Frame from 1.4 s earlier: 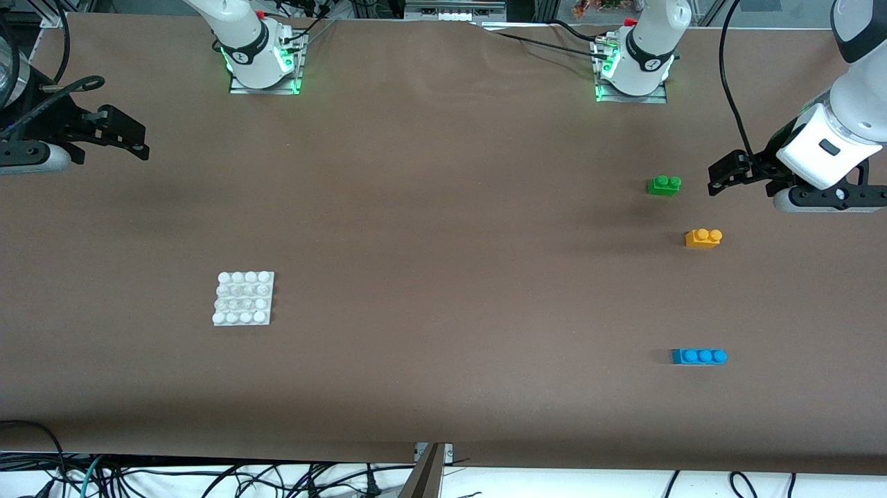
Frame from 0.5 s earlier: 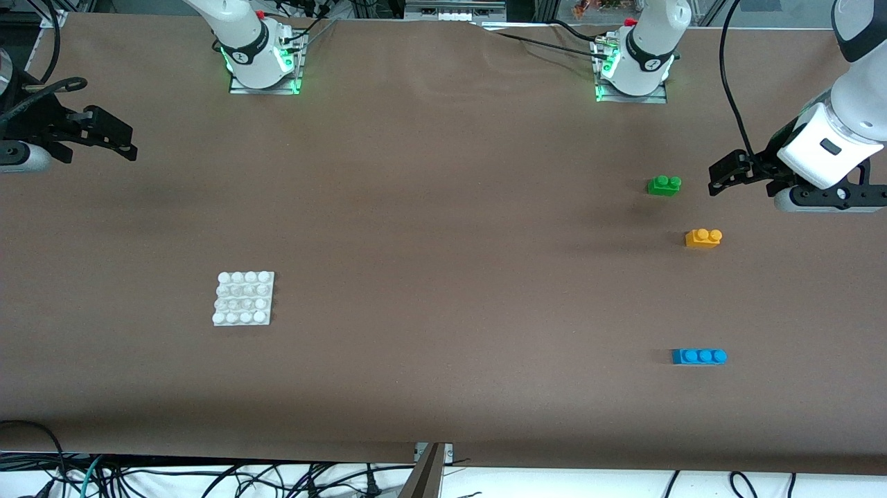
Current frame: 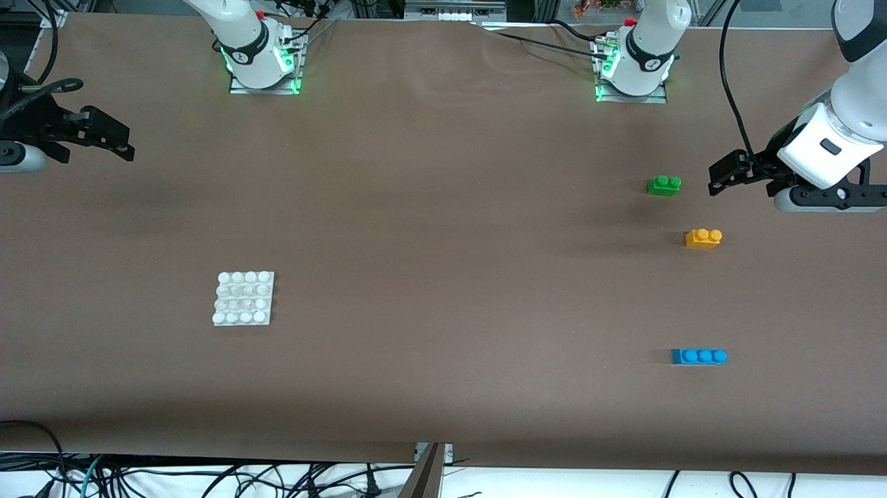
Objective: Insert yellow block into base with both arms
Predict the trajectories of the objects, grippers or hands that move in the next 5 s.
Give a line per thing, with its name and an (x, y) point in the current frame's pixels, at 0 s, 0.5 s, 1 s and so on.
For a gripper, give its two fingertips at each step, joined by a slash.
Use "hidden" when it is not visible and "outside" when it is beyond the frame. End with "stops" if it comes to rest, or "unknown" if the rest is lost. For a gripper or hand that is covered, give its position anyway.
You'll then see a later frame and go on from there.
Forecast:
robot's right gripper: (72, 158)/(131, 156) (72, 159)/(130, 157) (72, 159)/(131, 157) (71, 159)/(129, 158) (70, 159)/(129, 158) (73, 161)/(131, 160) (75, 163)/(133, 162) (68, 165)/(125, 165) (67, 166)/(124, 166) (116, 215)/(166, 214) (191, 275)/(232, 274)

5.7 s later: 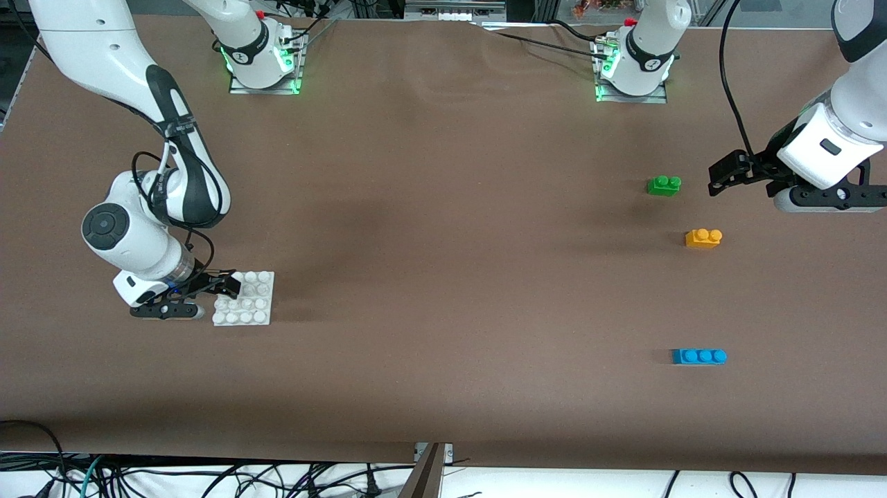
white studded base: (244, 299) (244, 299) (244, 299) (244, 299) (244, 299) (251, 299) (269, 299) (314, 297) (362, 294) (410, 291) (445, 284)
robot's right gripper: (196, 294)/(233, 295) (197, 297)/(233, 297) (202, 297)/(236, 299) (209, 300)/(242, 302) (214, 302)/(240, 303) (216, 302)/(239, 303) (238, 303)/(262, 304) (284, 301)/(308, 302) (328, 304)/(352, 306) (381, 298)/(404, 302) (422, 283)/(445, 286)

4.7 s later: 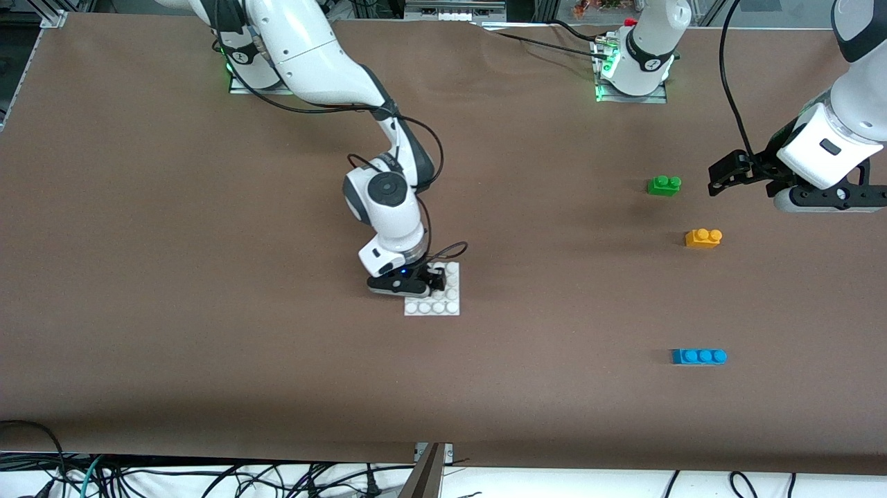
white studded base: (432, 289) (455, 279) (478, 269) stops
robot's left gripper: (712, 190)/(765, 191) (712, 190)/(765, 191) (712, 190)/(765, 191) (712, 190)/(765, 191) (712, 190)/(765, 191) (708, 185)/(761, 186) (701, 178)/(754, 180) (703, 177)/(755, 178) (733, 210)/(783, 210) (721, 238)/(765, 242) (686, 233)/(723, 237)
robot's right gripper: (406, 290)/(430, 293) (433, 277)/(457, 281) (455, 266)/(479, 270) (436, 270)/(472, 278) (298, 280)/(343, 285) (146, 210)/(198, 211) (135, 192)/(189, 192) stops

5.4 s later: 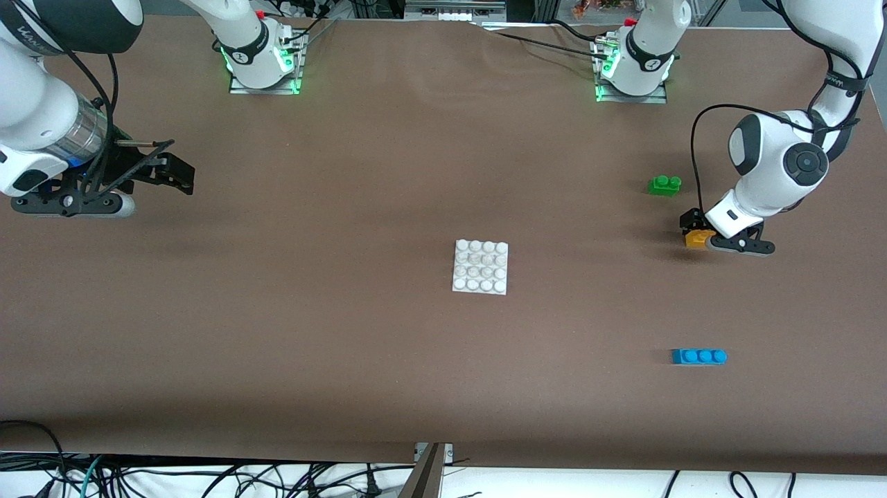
yellow block: (704, 238) (704, 238) (705, 238) (706, 238) (707, 237) (710, 226) (648, 224) hidden hidden hidden hidden
robot's left gripper: (685, 231)/(722, 236) (693, 235)/(729, 239) (694, 237)/(726, 240) (695, 237)/(725, 240) (698, 237)/(723, 240) (700, 225)/(728, 229) (638, 221)/(670, 227) (542, 222)/(570, 231) (492, 239)/(518, 245) (477, 252)/(503, 256) (464, 244)/(489, 246)

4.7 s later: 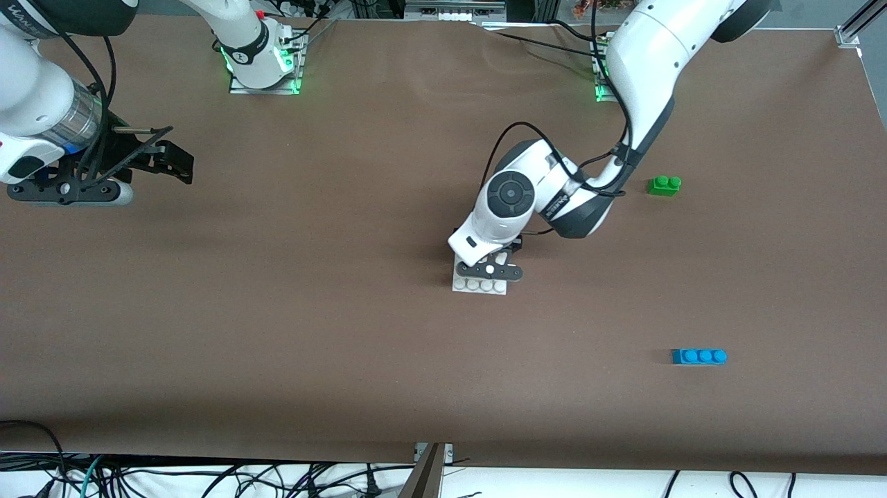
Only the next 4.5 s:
robot's left gripper: (468, 247)/(494, 249) (466, 246)/(491, 247) (468, 251)/(493, 253) (470, 253)/(494, 254) (470, 255)/(494, 257) (469, 256)/(493, 258) (467, 254)/(504, 256) (518, 246)/(563, 245) (608, 230)/(661, 231) (671, 204)/(727, 211)

